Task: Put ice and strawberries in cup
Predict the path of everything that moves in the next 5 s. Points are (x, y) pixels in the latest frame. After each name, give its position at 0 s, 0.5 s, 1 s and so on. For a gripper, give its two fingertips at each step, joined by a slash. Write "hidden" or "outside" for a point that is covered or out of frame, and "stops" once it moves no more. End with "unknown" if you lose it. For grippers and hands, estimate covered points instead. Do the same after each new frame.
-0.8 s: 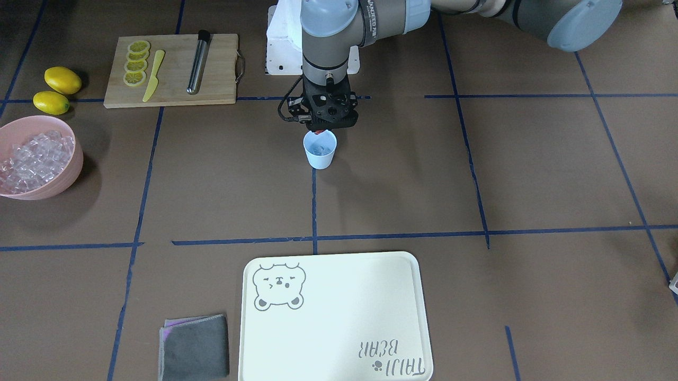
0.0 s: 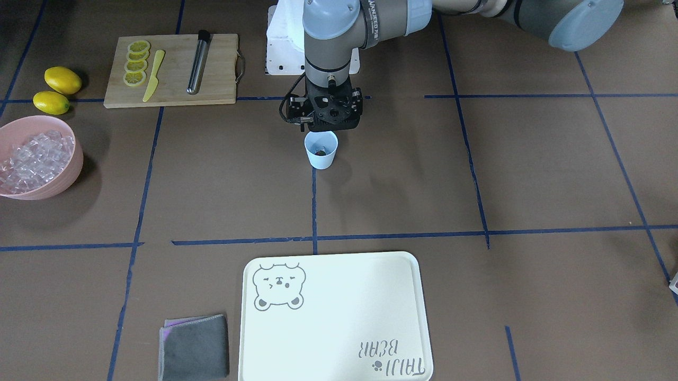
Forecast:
robot's left gripper: (342, 126)/(303, 129) (397, 145)/(358, 144) (469, 163)/(427, 158) (556, 174)/(512, 166) (653, 162)/(607, 153) outside/(667, 130) outside/(673, 116) outside/(667, 112) outside stops

